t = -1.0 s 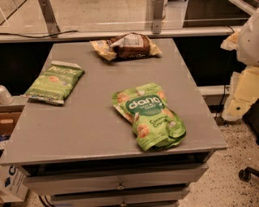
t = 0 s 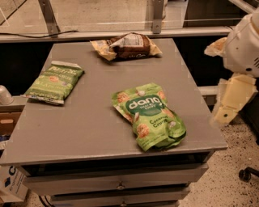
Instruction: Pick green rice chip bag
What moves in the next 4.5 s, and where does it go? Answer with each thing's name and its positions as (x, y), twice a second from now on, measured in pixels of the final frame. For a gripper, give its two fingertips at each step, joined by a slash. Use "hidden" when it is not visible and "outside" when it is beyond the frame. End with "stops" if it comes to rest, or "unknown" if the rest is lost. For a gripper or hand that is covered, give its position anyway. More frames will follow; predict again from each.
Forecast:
green Dang rice chip bag: (150, 116) (150, 116) (150, 116) (150, 116) (150, 116) (150, 115) (149, 115) (147, 113) (143, 110) (143, 104)
robot gripper: (205, 53)/(215, 125) (175, 63)/(188, 133) (150, 72)/(165, 141) (145, 81)/(160, 146) (147, 90)/(161, 148) (148, 98)/(161, 149) (145, 104)/(157, 146) (146, 104)/(153, 139) (144, 103)/(149, 129) (146, 90)/(149, 111)

